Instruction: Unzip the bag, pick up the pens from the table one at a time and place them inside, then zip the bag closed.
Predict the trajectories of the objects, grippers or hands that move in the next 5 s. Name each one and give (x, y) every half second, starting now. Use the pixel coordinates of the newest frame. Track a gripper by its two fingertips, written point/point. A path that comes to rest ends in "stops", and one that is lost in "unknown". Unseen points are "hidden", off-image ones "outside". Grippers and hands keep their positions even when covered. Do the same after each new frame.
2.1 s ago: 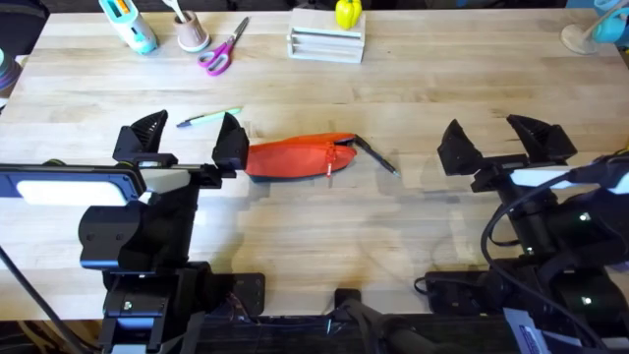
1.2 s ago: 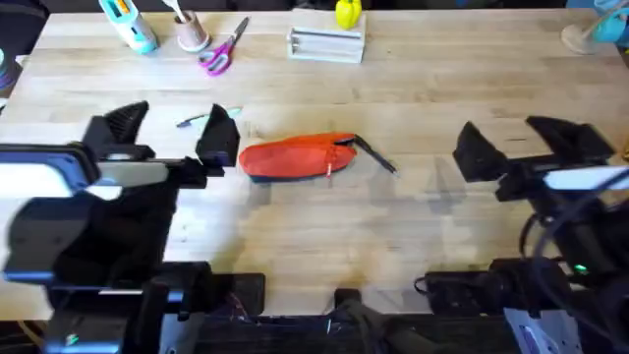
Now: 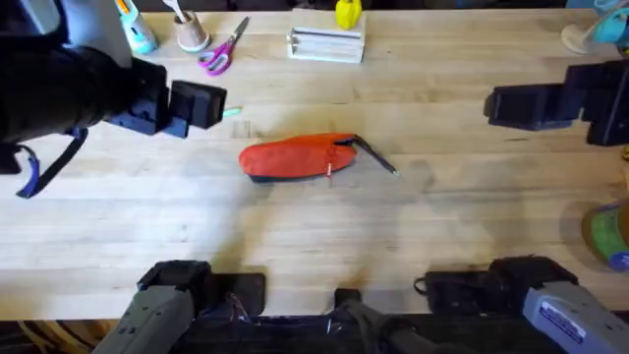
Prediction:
robot's left gripper: (136, 68)/(206, 90) (180, 85)/(221, 134) (218, 119)/(230, 169) (246, 130)/(244, 174) (259, 133)/(256, 172) (259, 149)/(259, 153) stops
robot's right gripper: (491, 102)/(555, 98) (427, 119)/(477, 103) (402, 114)/(449, 102) (370, 125)/(418, 113) (369, 118)/(417, 108) (365, 119)/(414, 113) (318, 154)/(365, 147) (307, 158)/(352, 156) (298, 147)/(337, 149) (316, 149)/(331, 149) (322, 151)/(326, 151)

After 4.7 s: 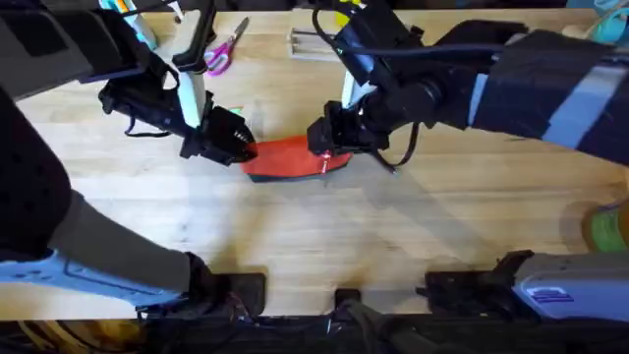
robot's left gripper: (259, 151)/(259, 151) (259, 151)/(259, 151) (259, 151)/(259, 151) (258, 150)/(258, 151) (258, 151)/(258, 151) (258, 151)/(258, 151) (258, 151)/(258, 151) (259, 148)/(258, 153) (260, 132)/(257, 171) (228, 112)/(231, 153) (219, 105)/(223, 148)
robot's right gripper: (319, 149)/(327, 150) (324, 152)/(328, 152) (325, 145)/(325, 145) (306, 126)/(307, 126) (259, 139)/(259, 139) (239, 144)/(239, 144) (257, 141)/(296, 110) (273, 137)/(294, 84) (286, 142)/(292, 86) (306, 139)/(305, 84) (304, 112)/(304, 112)

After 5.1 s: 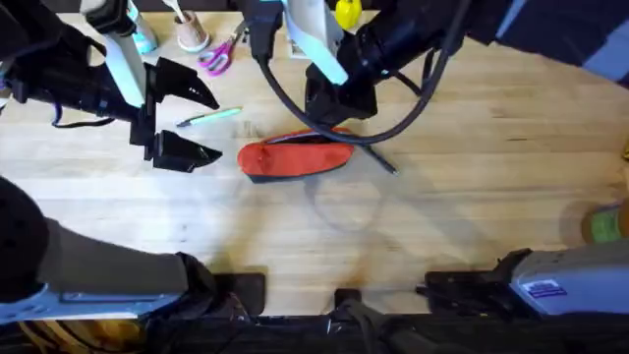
black pen: (376, 156) (376, 156) (376, 156) (376, 156) (376, 156) (376, 156) (376, 156) (376, 156) (376, 156) (376, 156) (379, 141)
robot's right gripper: (303, 113)/(303, 113) (294, 142)/(294, 142) (292, 149)/(292, 149) (294, 172)/(291, 133) (299, 166)/(299, 126) (348, 100)/(373, 52) (378, 107)/(410, 74) (370, 149)/(396, 120) (367, 171)/(391, 142) (367, 172)/(390, 143) (377, 152)/(378, 152)

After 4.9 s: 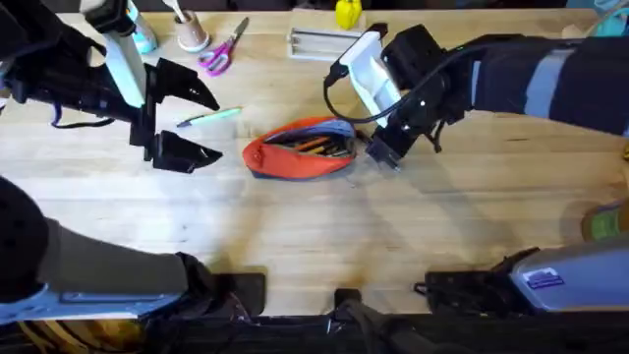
black pen: (378, 150) (383, 104) (342, 117) (327, 132) (313, 147) stops
robot's left gripper: (219, 106)/(224, 149) (219, 106)/(224, 149) (219, 106)/(224, 149) (219, 105)/(223, 148) (219, 105)/(223, 148) (217, 101)/(222, 144) (187, 86)/(207, 122) (197, 86)/(218, 118) (200, 102)/(221, 129) (201, 107)/(221, 130) (217, 116)/(217, 117)
robot's right gripper: (377, 153)/(377, 152) (384, 108)/(384, 108) (346, 117)/(346, 117) (323, 146)/(323, 145) (301, 160)/(292, 127) (301, 164)/(293, 117) (306, 114)/(319, 54) (312, 115)/(329, 59) stops

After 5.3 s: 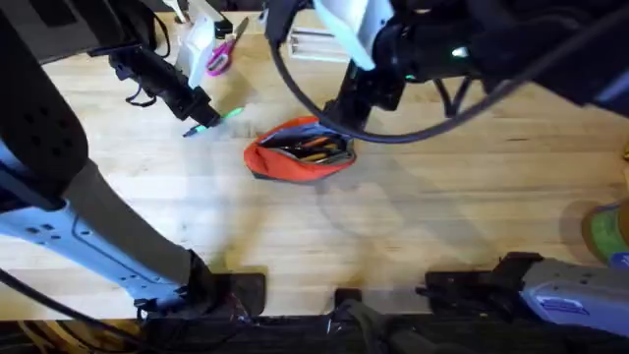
light green pen: (213, 122) (229, 121) (265, 132) (300, 144) (318, 151) (313, 152) (313, 152) (313, 152) (313, 152) (313, 152) hidden
robot's left gripper: (220, 120)/(220, 120) (235, 118)/(235, 118) (300, 95)/(300, 95) (352, 129)/(352, 129) (314, 150)/(314, 150) (305, 134)/(323, 168) (285, 106)/(303, 148) (219, 99)/(232, 144) (226, 124)/(218, 165) (236, 136)/(221, 172) (232, 134)/(218, 169)
robot's right gripper: (325, 100)/(349, 40) (375, 60)/outside (416, 52)/outside (430, 43)/outside (430, 44)/outside (428, 49)/outside (408, 62)/(461, 4) (362, 73)/(408, 44) (300, 105)/(348, 88) (240, 153)/(292, 145) (229, 149)/(277, 146)

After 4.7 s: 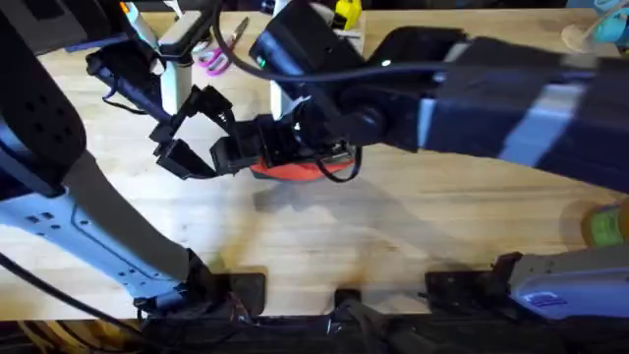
robot's left gripper: (237, 136)/(222, 172) (232, 134)/(218, 169) (232, 134)/(218, 169) (233, 134)/(219, 169) (234, 133)/(220, 169) (243, 127)/(232, 162) (259, 125)/(249, 158) (268, 129)/(261, 150) (266, 138)/(266, 138) stops
robot's right gripper: (234, 163)/(284, 155) (234, 141)/(273, 141) (238, 155)/(263, 155) (257, 150)/(257, 150) (252, 144)/(252, 144) (257, 128)/(257, 128) (259, 119)/(259, 119) (261, 117)/(261, 117) (283, 118)/(283, 118) (347, 87)/(348, 87) (363, 87)/(363, 87)

